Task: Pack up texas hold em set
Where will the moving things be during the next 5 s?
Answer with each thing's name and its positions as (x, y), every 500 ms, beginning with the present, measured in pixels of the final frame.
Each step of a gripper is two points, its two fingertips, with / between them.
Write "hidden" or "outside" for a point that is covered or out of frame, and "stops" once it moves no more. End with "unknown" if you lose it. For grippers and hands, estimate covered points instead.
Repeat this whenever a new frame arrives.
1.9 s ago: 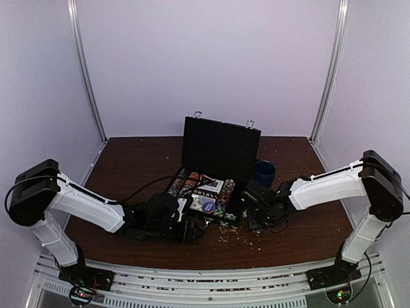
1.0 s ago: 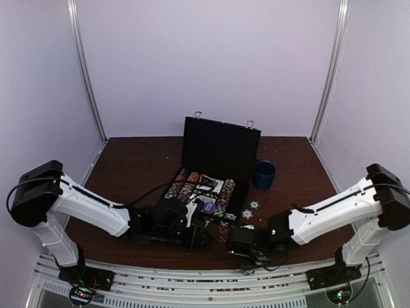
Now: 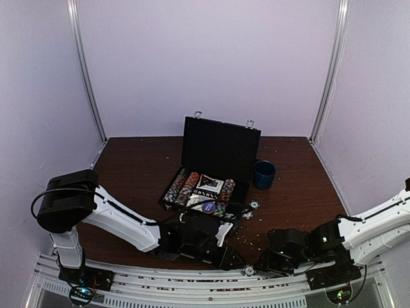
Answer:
blue and white poker chip: (249, 271) (248, 270) (247, 265) (245, 238) (242, 212) hidden hidden (230, 216) (230, 216) (228, 216) (221, 216)
blue and white poker chip: (247, 214) (247, 214) (247, 214) (247, 214) (247, 214) (247, 214) (247, 214) (247, 214) (247, 214) (246, 214) (237, 217)
left gripper: (245, 263)/(243, 267) (245, 267)/(243, 271) (242, 267)/(240, 270) (229, 255)/(227, 259) (217, 243)/(215, 247) (213, 240)/(211, 244) (212, 242)/(210, 246) stops
right gripper: (254, 265)/(257, 270) (249, 267)/(252, 272) (246, 263)/(249, 268) (244, 237)/(247, 241) (242, 210)/(245, 215) (237, 210)/(241, 213) (232, 213)/(237, 218) (237, 207)/(245, 216) (246, 211)/(250, 214) (244, 213)/(249, 215) (236, 217)/(241, 219)

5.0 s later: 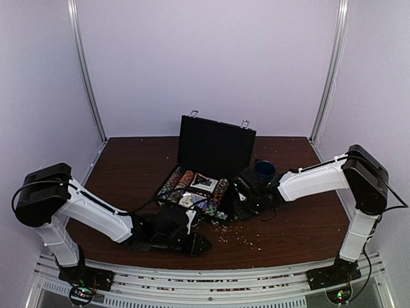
blue and white poker chip: (238, 216) (222, 238) (207, 258) (209, 259) (214, 264) (214, 268) (214, 271) (212, 272) (212, 268) (234, 228) (234, 195)
left gripper: (211, 243)/(209, 247) (211, 243)/(209, 247) (209, 245)/(207, 250) (214, 253)/(211, 258) (219, 260)/(216, 265) (218, 261)/(215, 266) (217, 262)/(213, 268) (217, 263)/(213, 268) (215, 261)/(211, 266) (199, 243)/(197, 247) (193, 239)/(192, 243)
right gripper: (237, 216)/(242, 218) (221, 239)/(226, 242) (212, 258)/(224, 270) (223, 267)/(229, 272) (225, 268)/(229, 273) (220, 268)/(223, 273) (215, 268)/(218, 274) (213, 269)/(216, 274) (215, 265)/(217, 269) (236, 226)/(237, 231) (234, 195)/(236, 200)

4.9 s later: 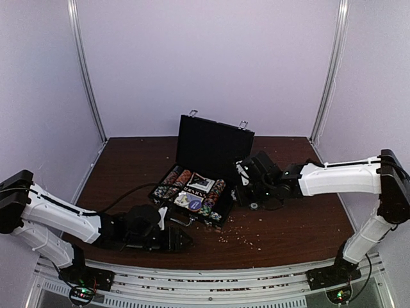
blue and white poker chip: (234, 195) hidden (216, 216) (216, 216) (216, 216) (216, 216) (216, 216) (216, 216) (216, 216) hidden (216, 216)
green and white poker chip: (254, 205) (254, 205) (254, 205) (254, 205) hidden hidden hidden (223, 257) (223, 257) (224, 257) (226, 260)
left gripper: (193, 239)/(192, 243) (193, 240)/(192, 244) (192, 241)/(191, 245) (193, 243)/(192, 246) (194, 244)/(192, 248) (195, 245)/(193, 249) (196, 245)/(194, 249) (198, 245)/(196, 249) (209, 245)/(207, 250) (226, 251)/(223, 256) (232, 254)/(228, 259)
right gripper: (235, 194)/(238, 199) (223, 207)/(226, 211) (217, 214)/(224, 220) (230, 196)/(239, 208) (247, 206)/(252, 210) (248, 207)/(253, 210) (244, 217)/(250, 219) (231, 243)/(237, 247) (226, 258)/(230, 262) (237, 261)/(240, 265) (233, 266)/(236, 271)

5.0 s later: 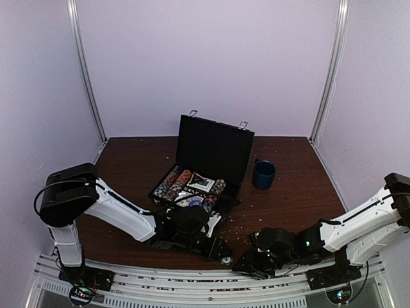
green and white poker chip: (226, 260) (229, 265) (229, 267) (229, 270) (229, 270) (236, 264) (237, 208) hidden hidden hidden (216, 215)
left gripper: (232, 254)/(229, 259) (234, 258)/(230, 263) (234, 260)/(230, 265) (233, 262)/(230, 267) (233, 262)/(229, 267) (225, 258)/(222, 262) (196, 206)/(194, 211) (179, 190)/(177, 195) (163, 180)/(162, 184) (159, 177)/(158, 181) (160, 178)/(158, 182)
right gripper: (233, 267)/(235, 271) (228, 265)/(231, 271) (227, 266)/(232, 273) (229, 268)/(232, 273) (230, 268)/(232, 273) (237, 262)/(238, 266) (239, 207)/(240, 211) (228, 204)/(230, 209) (216, 210)/(219, 214) (211, 212)/(216, 217) (211, 199)/(220, 209)

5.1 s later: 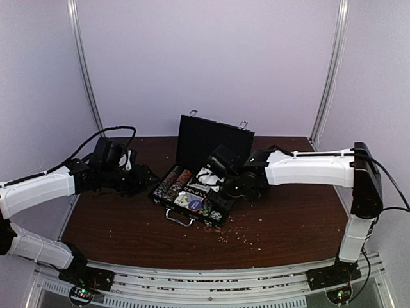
black poker case: (204, 171) (204, 171) (204, 171) (201, 174) (195, 192) stops
left gripper: (160, 178)/(158, 182) (149, 166)/(147, 169) (150, 153)/(149, 156) (149, 151)/(147, 155) (141, 163)/(140, 166) (152, 183)/(150, 188) (153, 191)/(151, 195) (156, 196)/(153, 200) (154, 200)/(152, 203) (150, 204)/(148, 207) (158, 202)/(155, 207)
right gripper: (211, 197)/(220, 208) (246, 130)/(247, 136) (239, 132)/(240, 138) (231, 140)/(231, 146) (242, 173)/(236, 179) (200, 186)/(204, 192) (182, 187)/(188, 193) (179, 190)/(185, 195) (179, 191)/(184, 196) (178, 193)/(184, 199) (175, 196)/(182, 202)

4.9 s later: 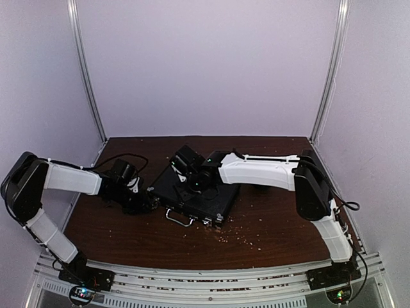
left gripper: (158, 202)/(154, 207) (159, 202)/(156, 206) (164, 199)/(162, 203) (176, 191)/(174, 196) (205, 213)/(203, 217) (211, 218)/(209, 222) (210, 221)/(206, 226) (209, 220)/(206, 225) (205, 216)/(202, 221) (208, 220)/(205, 225) (213, 224)/(209, 229)
right gripper: (176, 196)/(182, 202) (175, 196)/(182, 203) (183, 199)/(190, 205) (206, 205)/(212, 211) (215, 207)/(222, 213) (215, 207)/(221, 213) (215, 209)/(221, 215) (215, 210)/(221, 216) (213, 210)/(219, 216) (213, 212)/(220, 218) (214, 214)/(220, 220)

